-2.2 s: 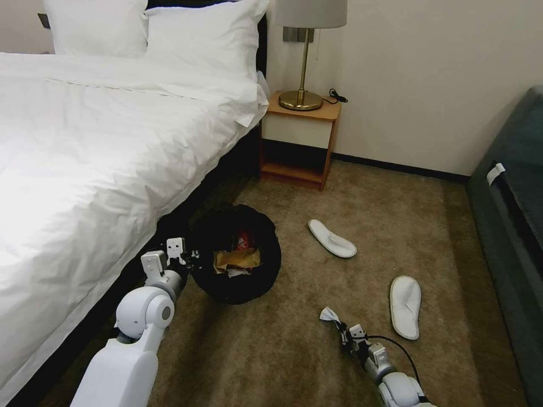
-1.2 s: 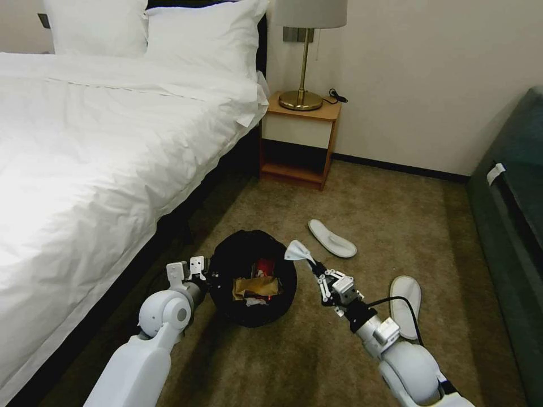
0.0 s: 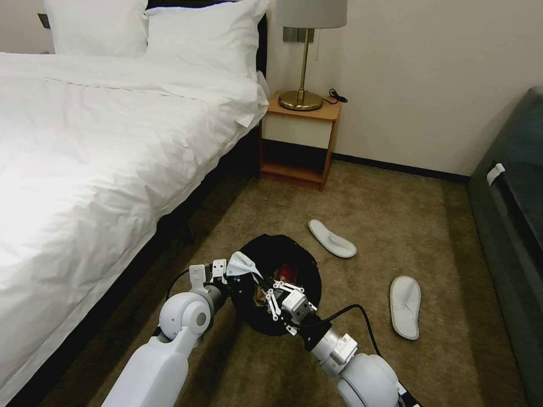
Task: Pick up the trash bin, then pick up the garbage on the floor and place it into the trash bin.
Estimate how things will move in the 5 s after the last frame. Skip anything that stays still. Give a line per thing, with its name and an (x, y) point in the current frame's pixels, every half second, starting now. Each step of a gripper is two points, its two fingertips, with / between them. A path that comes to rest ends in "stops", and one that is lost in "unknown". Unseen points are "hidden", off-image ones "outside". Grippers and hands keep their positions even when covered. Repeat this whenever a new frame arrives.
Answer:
black trash bin: (275, 285) (271, 281) (267, 279) (271, 281) (274, 281) (268, 283) (265, 274) (256, 269) (254, 270) (251, 270) (249, 269)
light blue face mask: (246, 268) (252, 270) (256, 268) (260, 286) (276, 307) (274, 307) (273, 296) (264, 291) (261, 290) (259, 291) (257, 289)
robot's left gripper: (242, 277)/(242, 277) (237, 272)/(237, 272) (233, 270)/(233, 270) (236, 272)/(236, 272) (239, 272)/(239, 272) (233, 274)/(233, 274) (230, 266)/(230, 266) (220, 262)/(220, 262) (218, 263)/(218, 263) stops
robot's right gripper: (255, 272)/(255, 272) (260, 276)/(260, 276) (268, 272)/(264, 275) (277, 263)/(256, 281) (285, 259)/(253, 286) (304, 236)/(270, 265) (380, 226)/(338, 231) (375, 253)/(338, 251) (394, 269)/(357, 267) (410, 286)/(375, 282) (413, 291)/(380, 286)

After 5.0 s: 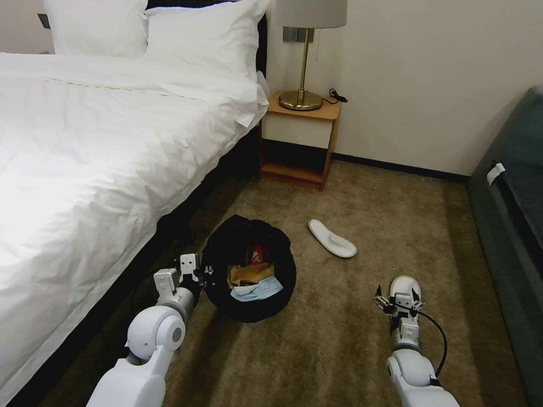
black trash bin: (249, 269) (242, 270) (239, 269) (238, 268) (240, 267) (240, 266) (238, 266) (239, 270) (252, 278) (265, 286) (279, 294)
light blue face mask: (257, 289) (250, 291) (248, 289) (247, 288) (248, 288) (248, 286) (247, 285) (248, 289) (262, 299) (275, 308) (288, 317)
white slipper: (406, 307) (406, 307) (406, 307) (406, 307) (406, 307) (406, 307) (405, 306) (403, 298) (399, 267) (395, 237) (384, 215)
robot's left gripper: (214, 261)/(214, 261) (206, 263)/(206, 263) (204, 266)/(204, 266) (200, 263)/(200, 263) (204, 261)/(204, 261) (204, 259)/(205, 259) (202, 258)/(202, 258) (201, 261)/(201, 261) (201, 266)/(201, 265) (216, 267)/(216, 267) (247, 290)/(247, 290)
robot's right gripper: (413, 291)/(380, 286) (415, 292)/(383, 286) (420, 295)/(389, 289) (421, 298)/(390, 292) (421, 299)/(391, 293) (410, 291)/(387, 287) (410, 298)/(404, 297) (406, 296)/(406, 296) (415, 282)/(415, 282) (432, 228)/(431, 228) (382, 210)/(382, 210)

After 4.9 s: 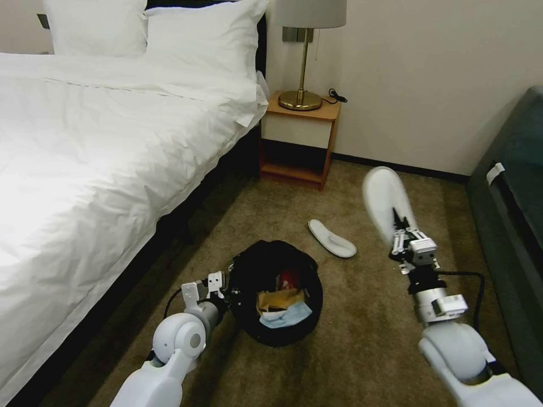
black trash bin: (276, 293) (290, 299) (304, 305) (314, 307) (309, 294) (308, 280) (306, 275) (299, 275) (293, 276) (282, 275) (272, 275)
light blue face mask: (286, 315) (297, 323) (309, 331) (319, 334) (319, 319) (318, 305) (313, 300) (306, 299) (299, 298) (290, 296) (283, 294)
white slipper: (391, 212) (355, 226) (318, 241) (290, 256) (291, 266) (299, 265) (299, 265) (291, 268) (283, 270) (274, 270) (266, 270)
robot's left gripper: (243, 287)/(243, 287) (266, 305)/(266, 305) (280, 307)/(280, 306) (279, 297)/(279, 297) (275, 284)/(275, 284) (270, 273)/(270, 273) (272, 270)/(273, 270) (271, 271)/(271, 271) (257, 274)/(257, 274) (249, 277)/(249, 277) (238, 274)/(238, 274)
robot's right gripper: (393, 210)/(393, 211) (347, 213)/(347, 213) (309, 229)/(309, 229) (291, 252)/(290, 252) (289, 262)/(288, 263) (295, 263)/(295, 264) (302, 258)/(302, 259) (311, 256)/(294, 263) (314, 260)/(275, 280) (314, 259)/(272, 282) (370, 221)/(319, 241)

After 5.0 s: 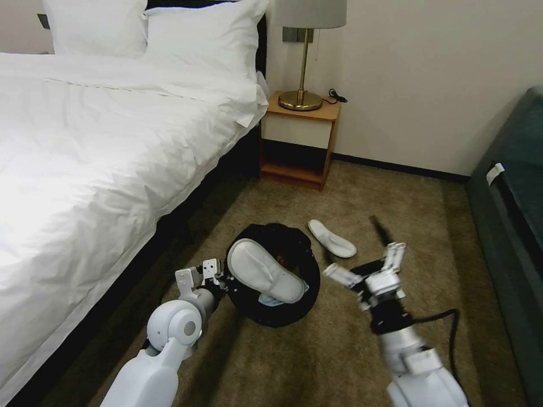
black trash bin: (272, 275) (265, 271) (261, 278) (258, 285) (259, 288) (259, 291) (259, 293) (261, 299) stops
light blue face mask: (283, 294) (274, 290) (269, 298) (265, 304) (265, 307) (265, 310) (265, 313) (267, 318) stops
white slipper: (266, 270) (256, 269) (252, 276) (250, 282) (250, 285) (251, 287) (249, 290) (252, 295) stops
white slipper: (332, 239) (332, 239) (332, 244) (333, 249) (335, 256) (337, 265) (341, 282) stops
robot's left gripper: (238, 274)/(238, 274) (229, 267)/(229, 267) (219, 275)/(219, 275) (221, 275)/(221, 275) (221, 276)/(221, 276) (222, 280)/(222, 280) (221, 283)/(221, 282) (224, 288)/(224, 288) stops
robot's right gripper: (370, 221)/(319, 241) (427, 254)/(382, 247) (415, 270)/(379, 265) (415, 273)/(373, 269) (396, 275)/(356, 276) (391, 276)/(351, 278) (389, 274)/(348, 276) (389, 275)/(349, 280) (386, 272)/(349, 279) (381, 277)/(345, 287) (382, 281)/(346, 291)

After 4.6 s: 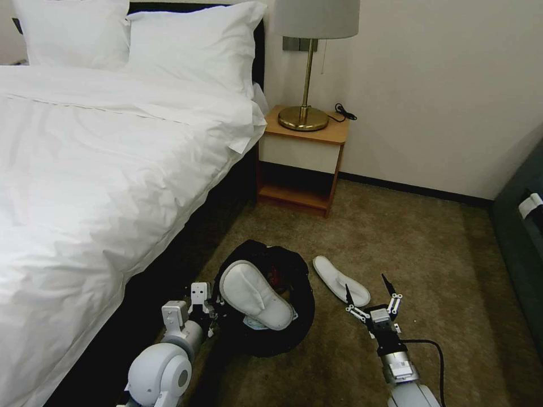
black trash bin: (265, 298) (263, 298) (263, 298) (264, 298) (266, 293) (267, 289) (264, 288) (260, 288) (258, 288) stops
light blue face mask: (271, 317) (269, 316) (268, 316) (269, 316) (271, 312) (272, 308) (269, 306) (265, 306) (263, 307) stops
white slipper: (255, 295) (254, 294) (254, 294) (254, 294) (257, 290) (258, 286) (256, 285) (251, 284) (248, 285) stops
white slipper: (341, 282) (341, 282) (343, 291) (344, 293) stops
robot's left gripper: (226, 288)/(226, 288) (224, 287)/(224, 287) (224, 287)/(224, 287) (225, 287)/(225, 287) (229, 282)/(229, 282) (228, 278)/(228, 278) (228, 277)/(228, 277) (222, 276)/(222, 276) (219, 279)/(219, 279) (214, 277)/(214, 277) (213, 277)/(213, 277)
robot's right gripper: (384, 277)/(347, 287) (383, 282)/(347, 291) (384, 282)/(348, 291) (381, 281)/(346, 293) (370, 285)/(344, 303) (354, 279)/(331, 297) (347, 285)/(325, 301) (356, 292)/(334, 307) (354, 286)/(332, 300) (347, 296)/(334, 303) (347, 305)/(346, 305)

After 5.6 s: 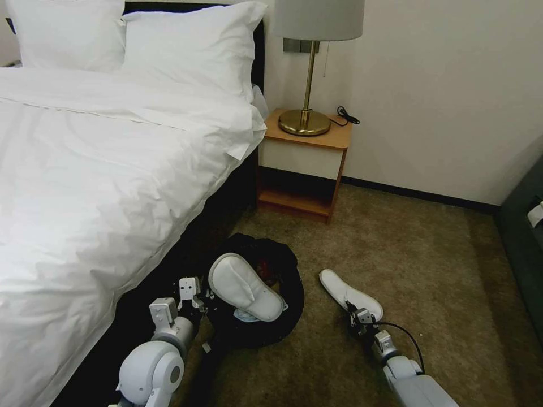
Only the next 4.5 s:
black trash bin: (254, 291) (255, 291) (257, 291) (259, 292) (261, 294) (264, 297) (278, 302) (293, 303) (303, 300) (304, 294)
light blue face mask: (260, 309) (261, 309) (263, 309) (265, 310) (268, 312) (270, 315) (286, 322) (299, 326) (305, 321) (305, 314)
white slipper: (245, 287) (247, 287) (248, 287) (251, 287) (254, 290) (257, 292) (272, 298) (287, 299) (296, 298) (295, 290)
white slipper: (350, 297) (350, 289) (350, 281) (349, 271) (349, 257) (349, 243) (324, 229) (294, 233) (276, 245) (276, 254)
robot's left gripper: (215, 282)/(215, 282) (218, 281)/(218, 281) (220, 281)/(220, 281) (220, 280)/(220, 280) (219, 283)/(219, 283) (227, 289)/(227, 289) (246, 295)/(246, 295) (261, 297)/(261, 297) (271, 289)/(271, 289) (269, 278)/(269, 278)
robot's right gripper: (348, 304)/(348, 304) (350, 287)/(350, 287) (355, 277)/(355, 277) (354, 280)/(354, 280) (355, 270)/(354, 270) (358, 249)/(358, 249) (336, 242)/(336, 242) (305, 247)/(305, 247) (286, 260)/(286, 260) (286, 271)/(286, 271)

